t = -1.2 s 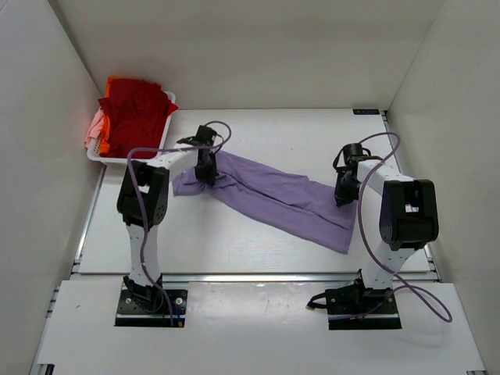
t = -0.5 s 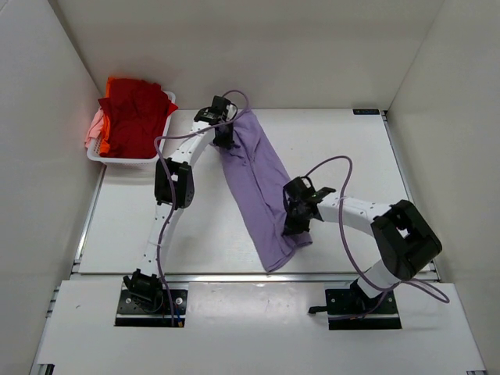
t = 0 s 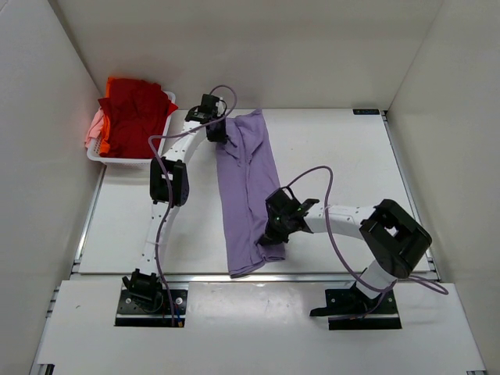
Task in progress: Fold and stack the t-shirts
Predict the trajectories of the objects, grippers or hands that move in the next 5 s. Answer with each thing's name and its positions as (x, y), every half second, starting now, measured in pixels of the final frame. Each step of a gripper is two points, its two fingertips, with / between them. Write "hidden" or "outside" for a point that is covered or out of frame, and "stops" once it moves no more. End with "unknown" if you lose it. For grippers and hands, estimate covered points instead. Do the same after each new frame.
purple t-shirt: (248, 193) (250, 195) (252, 196) (252, 196) (251, 196) (251, 195) (250, 194) (250, 174) (250, 172) (250, 173) (250, 183)
robot's left gripper: (226, 141)/(226, 141) (228, 136)/(228, 136) (226, 144)/(229, 144) (214, 254)/(224, 254) (227, 264)/(238, 264) (232, 269)/(232, 269) (222, 248)/(222, 248) (219, 188)/(220, 188) (209, 198)/(219, 194) (219, 220)/(229, 216) (223, 230)/(223, 230)
robot's right gripper: (263, 244)/(264, 245) (269, 248)/(270, 249) (284, 237)/(291, 238) (300, 249)/(311, 251) (287, 256)/(298, 258) (283, 267)/(285, 267) (283, 250)/(285, 250) (276, 183)/(279, 183) (286, 192)/(299, 194) (278, 214)/(290, 218) (280, 232)/(282, 233)

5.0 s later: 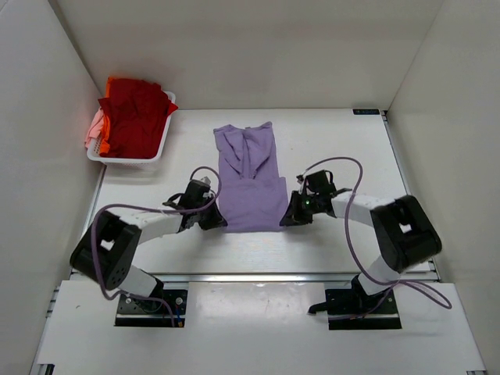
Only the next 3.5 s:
purple t-shirt: (250, 180) (250, 205) (249, 175) (245, 156) (245, 157) (272, 149) (324, 143) (356, 141)
robot's left gripper: (225, 224)/(225, 224) (217, 250)/(217, 250) (223, 150)/(223, 149) (210, 164)/(222, 154) (202, 166)/(214, 156) (197, 174)/(209, 164) (199, 176)/(211, 165) (203, 176)/(215, 166)
robot's right gripper: (280, 224)/(282, 225) (282, 255)/(284, 255) (280, 156)/(283, 158) (274, 145)/(290, 151) (265, 164)/(283, 177) (265, 155)/(267, 156) (362, 150)/(365, 150) (382, 138)/(385, 138)

